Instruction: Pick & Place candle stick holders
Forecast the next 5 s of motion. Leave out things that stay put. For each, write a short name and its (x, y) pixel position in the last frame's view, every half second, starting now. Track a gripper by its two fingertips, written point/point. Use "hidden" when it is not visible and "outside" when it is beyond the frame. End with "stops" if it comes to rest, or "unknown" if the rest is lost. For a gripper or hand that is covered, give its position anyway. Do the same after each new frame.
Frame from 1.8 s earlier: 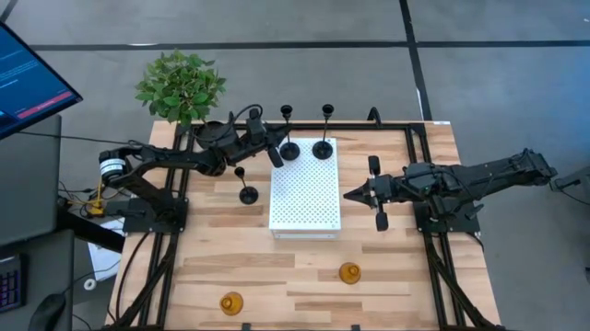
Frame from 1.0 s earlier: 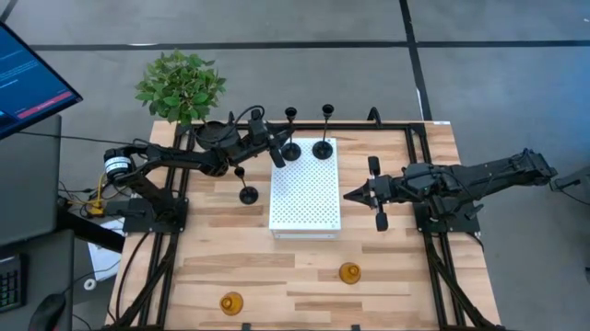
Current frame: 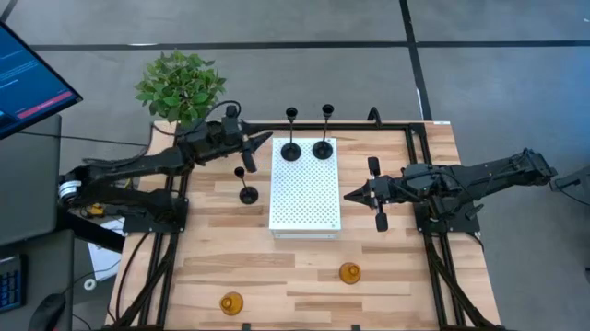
left gripper: (265, 127)/(273, 132) (255, 155)/(257, 159) (245, 180)/(245, 182) (238, 196)/(238, 198) (237, 197)/(237, 199) (238, 191)/(240, 197) (239, 185)/(244, 195) (243, 181)/(247, 195) (245, 181)/(248, 195) (247, 183)/(249, 191) (250, 186)/(250, 188)

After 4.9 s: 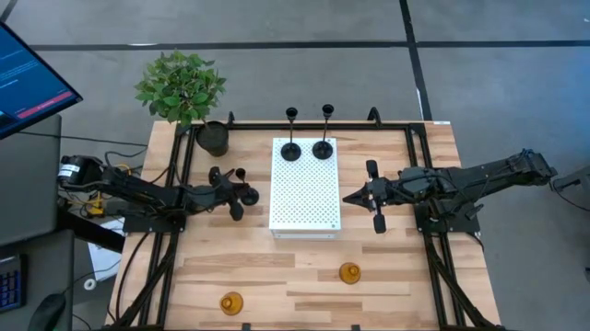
black metal candlestick holder: (247, 188) (250, 188) (255, 167) (270, 163) (287, 163) (303, 163) stops
left gripper: (250, 186)/(250, 188) (253, 186)/(253, 188) (258, 165)/(259, 168) (273, 161)/(274, 164) (290, 160)/(290, 162) (307, 158)/(307, 161) (311, 160)/(311, 163) (311, 159)/(311, 163) (308, 156)/(309, 163) (298, 154)/(302, 165) (290, 159)/(295, 172)

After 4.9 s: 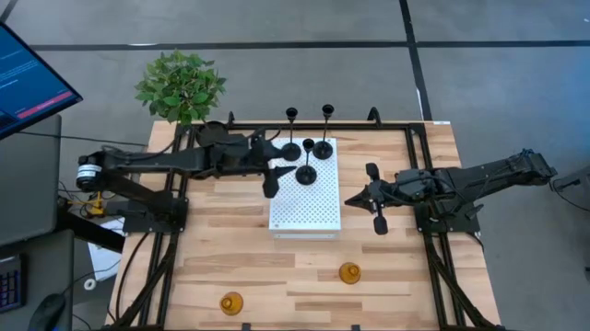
left gripper: (291, 152)/(297, 166) (286, 180)/(288, 187) (282, 207)/(282, 209) (279, 222)/(279, 224) stops
right gripper: (344, 201)/(344, 203) (348, 211)/(348, 212) (351, 225)/(351, 227) (353, 245)/(353, 246) (355, 257)/(355, 259) (358, 267)/(358, 269) (364, 276)/(364, 277) (369, 282)/(369, 284) (370, 282)/(368, 286) (370, 281)/(367, 288) (366, 275)/(361, 284)

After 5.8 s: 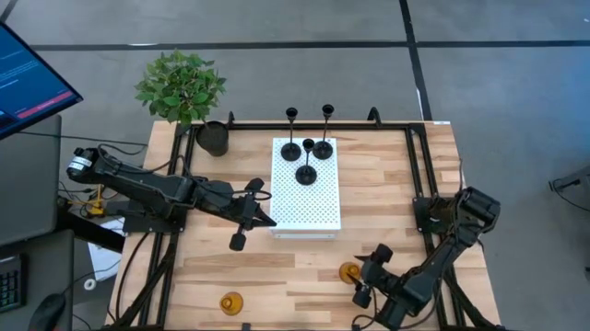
amber glass candle holder: (349, 273) (350, 270) (344, 259) (337, 248) (328, 228) (319, 206) (316, 201) (317, 201) (319, 201) stops
right gripper: (354, 257)/(347, 273) (351, 258)/(346, 270) (345, 250)/(339, 260) (338, 241)/(332, 250) (329, 221)/(322, 230) (320, 200)/(312, 208) (316, 195)/(310, 204) (315, 192)/(309, 200) (317, 192)/(311, 199) (318, 192)/(313, 199) (320, 188)/(315, 198)

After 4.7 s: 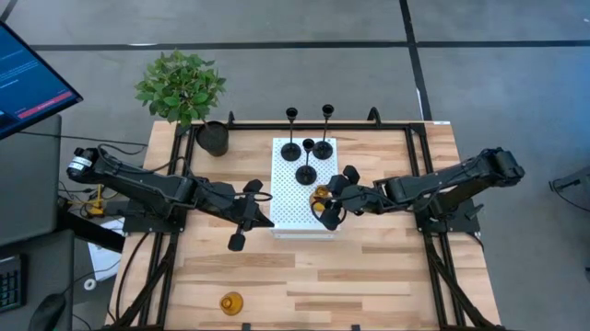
amber glass candle holder: (231, 303) (231, 303) (231, 303) (231, 303) (231, 303) (231, 303) (231, 303) (233, 303) (239, 301) (246, 298) (252, 289)
left gripper: (275, 224)/(275, 226) (275, 224)/(275, 226) (275, 224)/(275, 226) (275, 224)/(275, 226) (275, 224)/(275, 226) (275, 224)/(275, 226) (267, 242)/(266, 244) (249, 271)/(248, 273) (247, 282)/(245, 287) (244, 293)/(242, 301) (248, 286)/(248, 295)
right gripper: (318, 191)/(313, 200) (322, 186)/(316, 197) (324, 183)/(319, 196) (323, 185)/(318, 197) (322, 187)/(317, 198) (334, 194)/(332, 202) (345, 218)/(344, 222) (343, 232)/(343, 234) (340, 235)/(340, 236) stops

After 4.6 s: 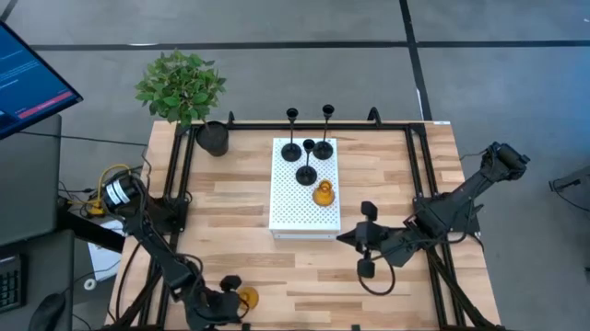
amber glass candle holder: (247, 298) (253, 286) (259, 275) (263, 268) stops
left gripper: (243, 295)/(242, 303) (249, 284)/(250, 292) (255, 273)/(258, 282) (255, 268)/(258, 274) (246, 270)/(245, 272) (259, 246)/(259, 248) (254, 226)/(256, 241) (249, 205)/(253, 233) (252, 205)/(253, 236) (256, 212)/(254, 242) (261, 218)/(255, 247)
right gripper: (336, 237)/(336, 239) (336, 237)/(336, 238) (336, 236)/(336, 238) (337, 236)/(337, 238) (338, 238)/(338, 241) (336, 228)/(336, 230) (345, 216)/(345, 218) (354, 205)/(354, 206) stops

